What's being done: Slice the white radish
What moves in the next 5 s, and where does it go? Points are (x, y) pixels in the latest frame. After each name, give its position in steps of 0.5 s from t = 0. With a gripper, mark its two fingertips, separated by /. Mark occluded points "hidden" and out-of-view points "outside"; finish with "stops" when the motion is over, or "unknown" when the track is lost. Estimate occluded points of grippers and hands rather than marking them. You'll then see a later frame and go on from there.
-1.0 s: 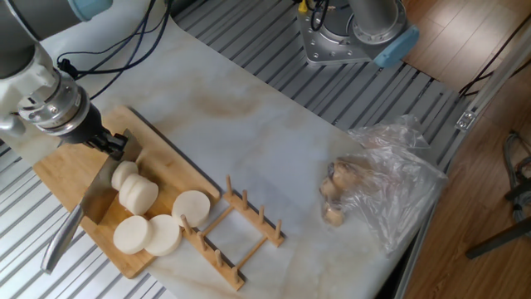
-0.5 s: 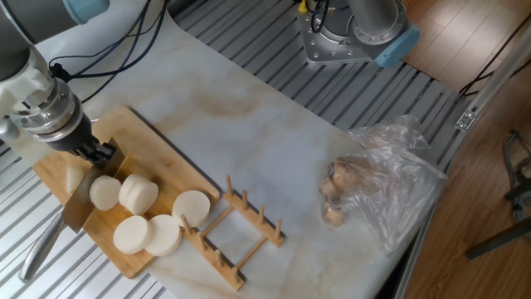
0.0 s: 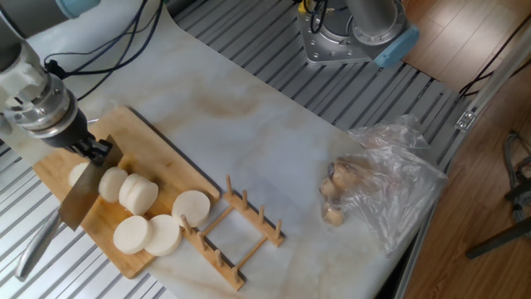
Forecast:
steel cleaver knife: (71, 204) (70, 194) (70, 186) (93, 192) (127, 208) (155, 218) (165, 223) (176, 215) (187, 220) (188, 223) (190, 225)
gripper: (100, 163)/(100, 162) (95, 155)/(94, 154) (102, 143)/(101, 143) (131, 142)/(130, 141) (174, 160)/(173, 160) (208, 172)/(207, 171) (212, 172)/(211, 172) (223, 166)/(222, 166) (232, 173)/(231, 172) (234, 181)/(233, 181) (233, 185)/(232, 184)

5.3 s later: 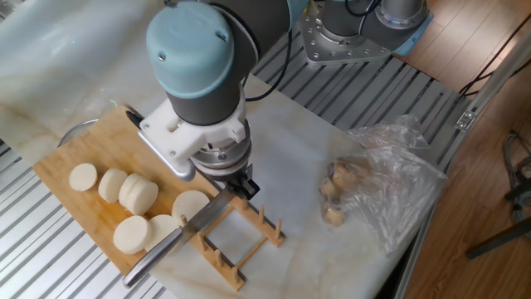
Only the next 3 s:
steel cleaver knife: (191, 227) (193, 226) (191, 223) (193, 229) (193, 233) stops
gripper: (234, 186)/(233, 185) (236, 186)/(236, 185) (234, 185)/(231, 183) (234, 190)/(227, 184) (234, 193)/(227, 186) (221, 188)/(217, 185) (171, 173)/(170, 172)

